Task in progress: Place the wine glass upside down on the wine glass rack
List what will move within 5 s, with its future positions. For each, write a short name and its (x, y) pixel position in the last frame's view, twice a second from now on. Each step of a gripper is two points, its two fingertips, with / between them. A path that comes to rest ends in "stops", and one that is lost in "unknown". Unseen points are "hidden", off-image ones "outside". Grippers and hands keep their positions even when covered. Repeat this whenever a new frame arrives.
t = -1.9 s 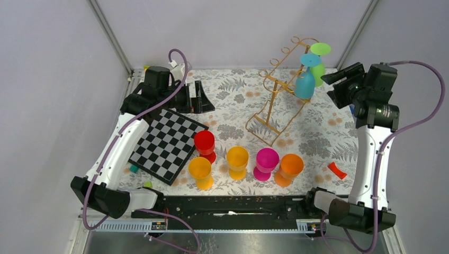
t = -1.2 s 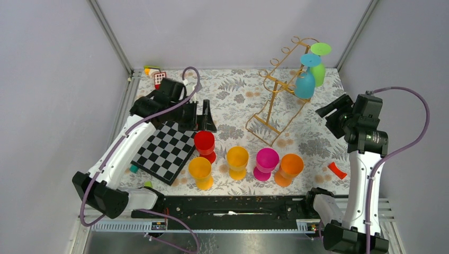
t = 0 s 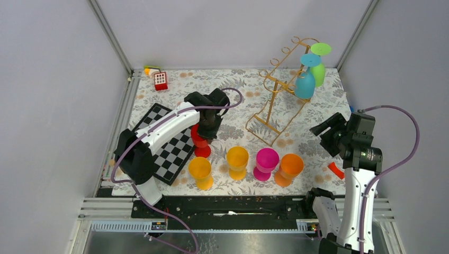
red wine glass: (201, 140) (201, 133) (193, 104) (211, 99) (224, 103) (227, 106) (224, 106) (226, 105) (233, 104) (240, 105) (247, 107)
robot's left gripper: (209, 142)/(210, 143) (210, 135)/(210, 135) (202, 110)/(202, 110) (212, 106)/(212, 106) (223, 110)/(223, 110) (224, 113)/(225, 113) (222, 113)/(222, 114) (219, 110)/(224, 115) (208, 103)/(224, 113) (182, 93)/(204, 100) (176, 101)/(200, 106)
robot's right gripper: (311, 129)/(321, 142) (312, 126)/(322, 138) (318, 116)/(329, 129) (304, 107)/(315, 117) (266, 110)/(278, 115) (250, 104)/(259, 107) (248, 104)/(249, 105) (251, 107)/(251, 107) (261, 106)/(261, 106) (264, 102)/(264, 102) (275, 100)/(275, 100)

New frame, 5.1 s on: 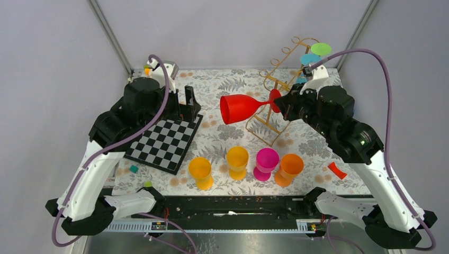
red wine glass: (248, 107) (248, 112) (249, 117) (238, 122) (229, 125) (223, 126) (217, 125) (215, 125) (215, 123) (211, 124) (209, 126)
robot's left gripper: (176, 101)/(200, 106) (176, 107)/(199, 108) (185, 112)/(203, 108) (201, 116)/(214, 108) (206, 112)/(214, 103) (211, 116)/(216, 108) (214, 115)/(216, 112) (216, 114)/(216, 114) (216, 113)/(216, 113) (214, 116)/(214, 116) (211, 118)/(212, 118)
robot's right gripper: (276, 99)/(276, 99) (275, 99)/(275, 99) (270, 97)/(270, 97) (252, 95)/(252, 95) (235, 107)/(235, 107) (221, 115)/(221, 115) (217, 115)/(217, 115) (217, 116)/(217, 116) (217, 124)/(219, 106) (218, 135)/(223, 112) (219, 136)/(230, 110)

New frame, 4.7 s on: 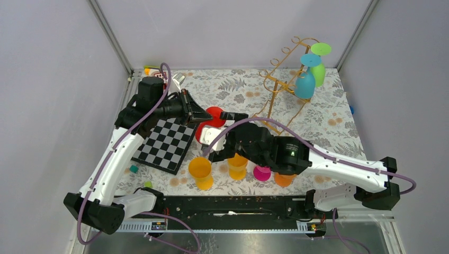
red wine glass: (209, 126) (208, 126) (211, 120) (214, 115) (218, 115) (219, 116) (220, 117) (221, 119) (224, 120) (228, 125) (232, 132)
robot's left gripper: (212, 117)/(212, 117) (211, 118)/(212, 118) (213, 114)/(213, 114) (213, 110)/(213, 110) (215, 110)/(215, 110) (214, 111)/(214, 111) (213, 113)/(213, 113) (212, 115)/(213, 114) (212, 114)/(213, 108) (211, 114)/(214, 107) (207, 120)/(214, 112)
robot's right gripper: (217, 139)/(224, 114) (221, 129)/(235, 108) (216, 119)/(230, 111) (218, 114)/(232, 112) (217, 111)/(227, 112) (219, 107)/(223, 109) (220, 109)/(220, 109) (220, 111)/(220, 111) (224, 113)/(224, 113) (227, 118)/(227, 118) (228, 123)/(228, 123)

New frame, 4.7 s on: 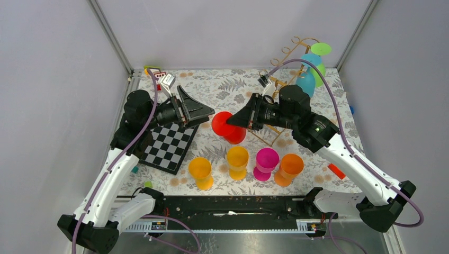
red wine glass: (229, 128) (235, 135) (258, 132) (279, 123) (299, 118) (309, 108) (312, 102) (314, 103) (315, 104) (313, 101) (309, 97)
robot's left gripper: (209, 117)/(214, 110) (207, 121)/(214, 113) (207, 121)/(215, 113) (208, 121)/(216, 113) (207, 121)/(216, 113) (198, 112)/(212, 109) (189, 113)/(206, 112) (190, 113)/(207, 112) (192, 113)/(208, 111) stops
robot's right gripper: (227, 121)/(227, 121) (231, 126)/(231, 126) (253, 124)/(253, 124) (274, 113)/(274, 113) (294, 105)/(294, 105) (305, 93)/(305, 93) (314, 86)/(314, 86) (319, 87)/(319, 87) (320, 88)/(320, 88) (320, 86)/(320, 86) (318, 79)/(318, 79)

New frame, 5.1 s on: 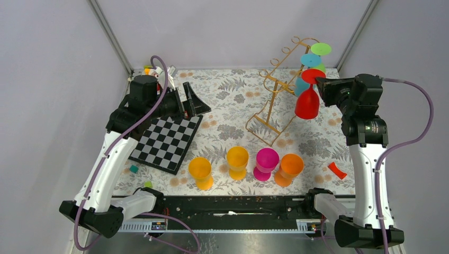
red wine glass: (309, 96) (307, 92) (307, 89) (307, 88) (306, 88) (303, 90) (302, 92) (301, 93) (300, 93) stops
robot's right gripper: (318, 78)/(318, 78) (316, 74)/(316, 74) (316, 70)/(316, 70) (315, 68)/(315, 68) (314, 69)/(314, 69) (311, 72)/(311, 72) (310, 74)/(310, 74) (308, 76)/(308, 76) stops

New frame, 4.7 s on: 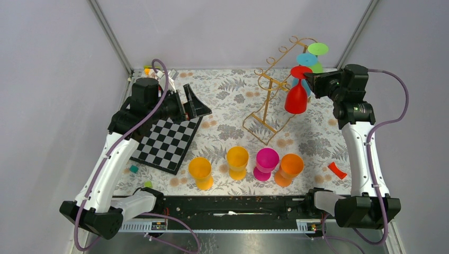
robot's left gripper: (196, 115)/(211, 110) (196, 115)/(211, 110) (197, 115)/(211, 110) (197, 115)/(211, 110) (197, 115)/(211, 110) (197, 116)/(211, 110) (203, 127)/(216, 120) (212, 139)/(225, 132) (215, 141)/(228, 134) (216, 138)/(229, 131) (216, 132)/(230, 126)
robot's right gripper: (305, 74)/(305, 74) (304, 73)/(304, 73) (303, 68)/(303, 68) (303, 73)/(303, 74) (303, 72)/(304, 81) (306, 66)/(309, 87) (308, 80)/(317, 98) (313, 110)/(330, 124) (309, 132)/(329, 144) (299, 150)/(318, 161) (294, 164)/(309, 174)

